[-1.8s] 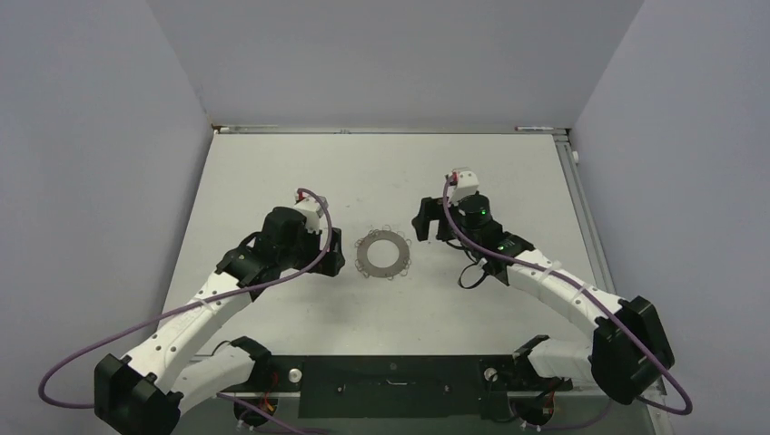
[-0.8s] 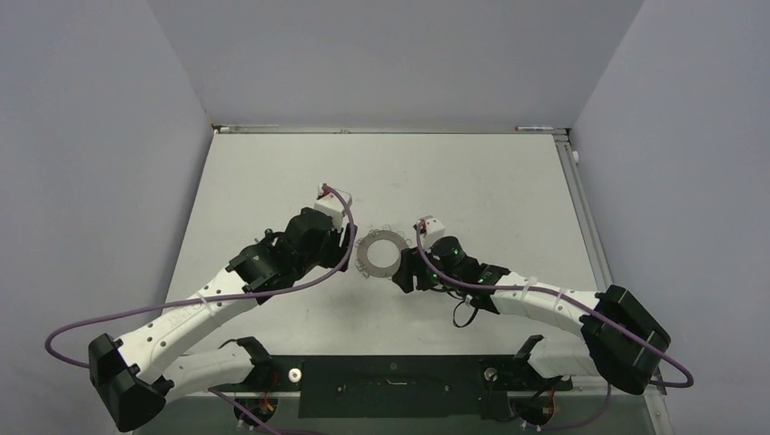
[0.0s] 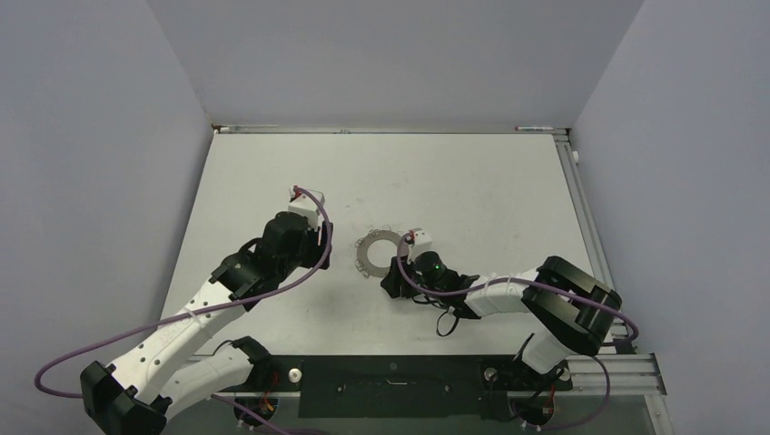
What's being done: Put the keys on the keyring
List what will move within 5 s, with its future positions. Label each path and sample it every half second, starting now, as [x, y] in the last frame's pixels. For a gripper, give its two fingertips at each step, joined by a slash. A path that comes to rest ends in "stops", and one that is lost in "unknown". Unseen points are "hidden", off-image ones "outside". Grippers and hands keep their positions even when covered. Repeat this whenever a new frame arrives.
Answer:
metal ring plate with keyrings: [381, 254] [381, 253] [380, 252] [381, 254] [387, 262] [386, 282] [375, 297] [370, 312] [375, 315] [378, 314] [373, 310]
robot's left gripper: [304, 240]/[328, 247] [304, 240]/[328, 246] [305, 240]/[327, 246] [320, 244]/[334, 250] [339, 252]/[350, 263] [352, 258]/[359, 274] [361, 276]/[363, 293] [365, 290]/[366, 303] [369, 294]/[370, 302] [371, 298]/[372, 305] [372, 301]/[372, 304]
robot's right gripper: [383, 282]/[396, 278] [384, 277]/[395, 274] [387, 274]/[390, 273] [393, 274]/[396, 273] [399, 267]/[401, 265] [391, 264]/[393, 261] [372, 293]/[373, 289] [372, 298]/[373, 294] stops

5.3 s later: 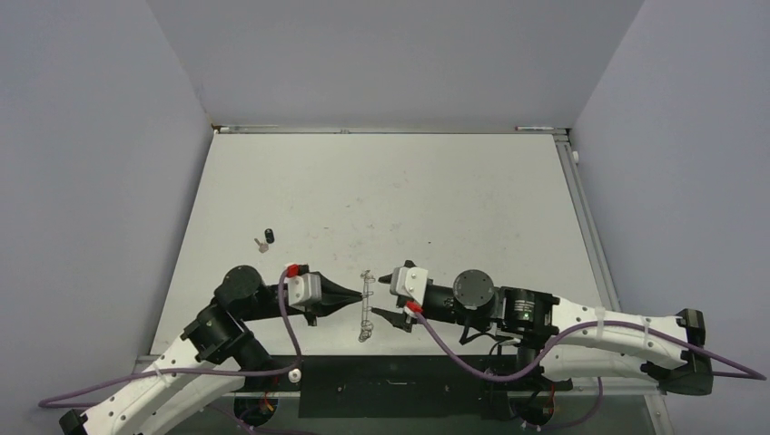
metal ring plate with keyrings: [367, 305] [356, 309] [345, 293] [288, 237] [230, 245] [212, 248] [213, 249] [204, 254] [216, 250] [244, 245] [277, 243]
key with black tag: [265, 240] [265, 240] [265, 240] hidden [265, 240] [265, 240] hidden hidden [375, 250] stops
robot's left gripper: [362, 294]/[362, 297] [350, 291]/[351, 294] [338, 273]/[339, 275] [274, 222]/[277, 223] [213, 225]/[216, 224] [189, 233]/[192, 232] [187, 234]/[190, 233] [188, 234]/[191, 233] [195, 232]/[197, 231] [221, 224]/[224, 223] [259, 220]/[262, 221]
robot's right gripper: [372, 307]/[378, 279] [369, 309]/[371, 289] [368, 295]/[375, 268] [367, 211]/[394, 198] [302, 203]/[330, 199] [268, 244]/[286, 236] [244, 248]/[258, 239] [263, 246]/[272, 241] [357, 249]/[366, 245] [387, 231]/[411, 222] [383, 244]/[399, 239]

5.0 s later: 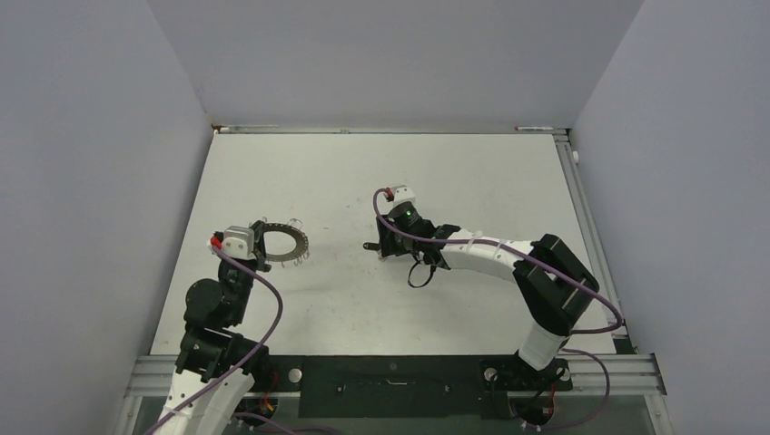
metal ring plate with keyrings: [279, 243] [275, 245] [280, 244] [273, 238] [271, 236] [274, 239] [280, 245] [287, 245] [301, 250] [314, 254] [346, 263]
key with black tag: [375, 250] [375, 250] [375, 250] [375, 250] [373, 254] [373, 261] [371, 272] [365, 279] [373, 269] [382, 259] [391, 259]
robot's left gripper: [260, 220]/[262, 221] [262, 221]/[265, 221] [262, 221]/[265, 222] [262, 221]/[264, 222] [261, 221]/[263, 222] [260, 221]/[263, 221] [260, 221]/[263, 221] [271, 224]/[273, 225] [281, 225]/[283, 226] [307, 229]/[309, 230] [345, 245]/[346, 247]
robot's right gripper: [382, 244]/[398, 239] [381, 247]/[392, 245] [380, 246]/[387, 245] [382, 246]/[384, 246] [377, 244]/[379, 243] [374, 261]/[377, 259] [373, 269]/[375, 267] [362, 277]/[363, 274] [366, 269]/[368, 266] [383, 254]/[385, 251] [395, 251]/[397, 248]

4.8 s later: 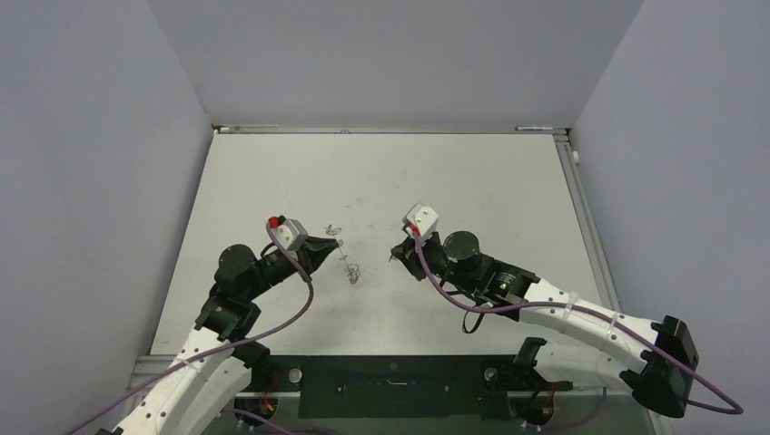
metal ring plate with keyrings: [343, 255] [352, 279] [358, 305] [360, 304] [359, 299] [359, 303] [358, 304] stops
key with black tag: [393, 255] [387, 267] [376, 276] [370, 285] [369, 288] [365, 286] [364, 287] [363, 288] stops
robot's left gripper: [336, 240]/[337, 242] [349, 260]/[350, 262] [354, 282]/[355, 284] stops
robot's right gripper: [393, 250]/[395, 247] [391, 257]/[393, 253] [377, 271]/[378, 267] [373, 281]/[373, 277] [367, 284]/[367, 280] [366, 287]/[366, 282] [363, 288]/[363, 284] stops

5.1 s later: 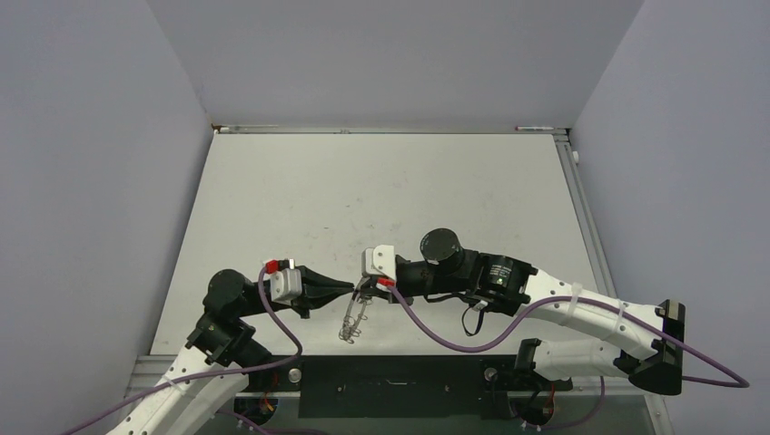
metal ring plate with keyrings: [355, 309] [353, 304] [356, 296] [353, 294] [350, 293] [347, 293] [347, 292] [348, 292] [357, 292] [374, 294] [381, 300]
robot's left gripper: [353, 284]/[354, 287] [352, 280]/[352, 283] [350, 278]/[351, 281] [343, 274]/[344, 277] [342, 274]/[342, 277] [341, 273]/[341, 276] [340, 272]/[341, 275] [340, 272]/[341, 275] [340, 267]/[343, 280] [351, 262]/[354, 284] [367, 271]/[368, 289]
robot's right gripper: [361, 292]/[361, 288] [360, 297]/[360, 284] [362, 293]/[363, 274] [349, 285]/[351, 271] [345, 282]/[347, 271] [347, 283]/[348, 273] [345, 282]/[346, 275] [346, 281]/[347, 276] [357, 280]/[357, 276] [376, 269]/[377, 265] [386, 286]/[386, 282]

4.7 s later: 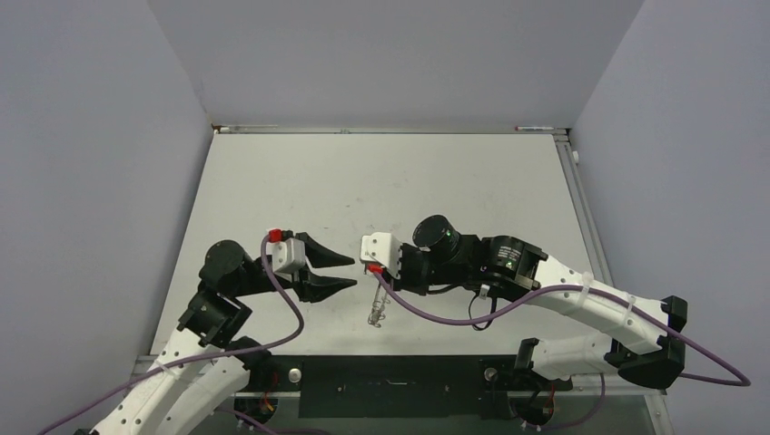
metal ring plate with keyrings: [381, 296] [381, 303] [379, 304] [377, 305] [377, 305] [375, 304] [366, 303] [360, 301] [361, 295] [360, 295] [356, 290]
robot's left gripper: [355, 261]/[357, 279] [371, 273]/[371, 291] [373, 275]/[373, 287] [376, 279]/[376, 288] [378, 283]/[378, 290] [372, 282]/[372, 285] [360, 276]/[361, 279] [356, 280]/[356, 284] [356, 280]/[356, 283] [355, 277]/[355, 280] [353, 273]/[353, 276]
robot's right gripper: [384, 279]/[384, 275] [384, 289]/[384, 285] [382, 291]/[382, 286] [382, 291]/[382, 287] [381, 291]/[381, 287] [379, 295]/[380, 271] [382, 281]/[385, 257] [367, 285]/[367, 271] [365, 282]/[365, 274] [364, 282]/[364, 277] [362, 288]/[362, 272]

